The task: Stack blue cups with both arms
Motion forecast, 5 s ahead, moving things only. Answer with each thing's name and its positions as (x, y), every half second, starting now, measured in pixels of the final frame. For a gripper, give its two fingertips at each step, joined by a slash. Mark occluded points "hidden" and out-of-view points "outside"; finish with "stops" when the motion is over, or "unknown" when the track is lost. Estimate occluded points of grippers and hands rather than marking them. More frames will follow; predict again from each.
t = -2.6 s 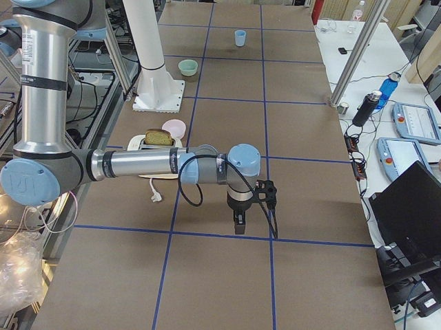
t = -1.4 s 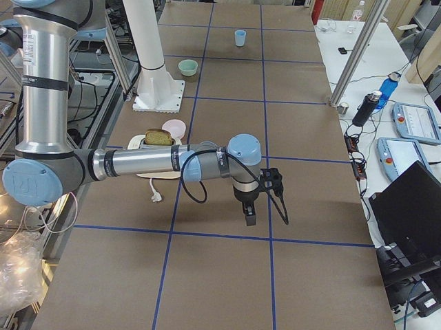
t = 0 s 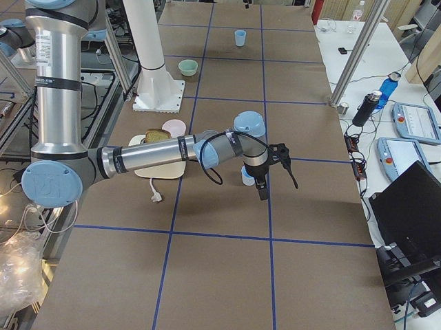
light blue cup: (240, 38) (240, 38) (240, 38) (240, 38) (243, 47) (246, 57) (249, 66) (245, 80) (242, 91) stops
robot's left gripper: (237, 16)/(234, 21) (233, 30)/(231, 36) (231, 38)/(228, 43) (230, 43)/(229, 43) (231, 43)/(231, 43) (241, 48)/(241, 48) (239, 68)/(239, 68) (236, 86)/(236, 86) (233, 93)/(233, 93) (233, 95)/(233, 95) (238, 79)/(237, 86)

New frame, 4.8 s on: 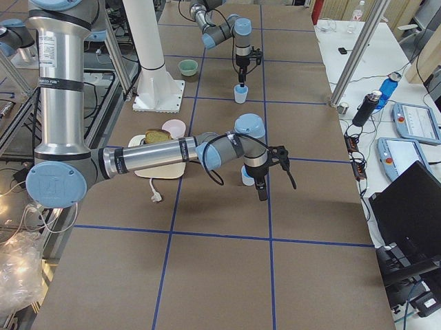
light blue cup: (249, 175) (249, 175) (249, 175) (249, 175) (249, 175) (249, 175) (254, 160) (263, 129) (272, 100) (257, 84) (247, 77)
robot's left gripper: (235, 89)/(233, 94) (246, 55)/(244, 63) (256, 18)/(252, 24) (244, 2)/(241, 7) (239, 2)/(235, 8) (238, 2)/(235, 8) (238, 2)/(235, 8) (236, 2)/(233, 8) (236, 2)/(233, 8) stops
robot's right gripper: (259, 180)/(264, 199) (259, 176)/(264, 195) (259, 161)/(263, 180) (253, 161)/(258, 178) (252, 168)/(257, 184) (250, 176)/(254, 187) (254, 177)/(254, 177) (264, 148)/(264, 148) (271, 103)/(271, 104) (256, 77)/(256, 78) (243, 80)/(243, 80)

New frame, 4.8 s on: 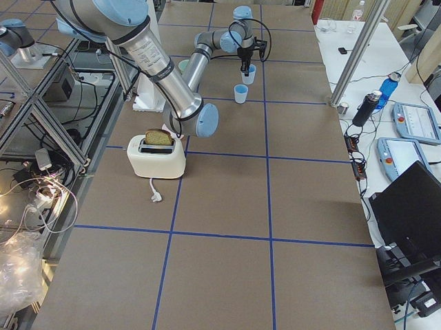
light blue cup: (248, 74) (246, 81) (244, 89) (242, 92) stops
robot's right gripper: (246, 77)/(246, 77) (241, 85)/(241, 85) (235, 88)/(235, 88) (241, 84)/(239, 90) (267, 81)/(266, 94) (290, 129)/(297, 146) (272, 198)/(280, 219) (250, 224)/(254, 249) stops

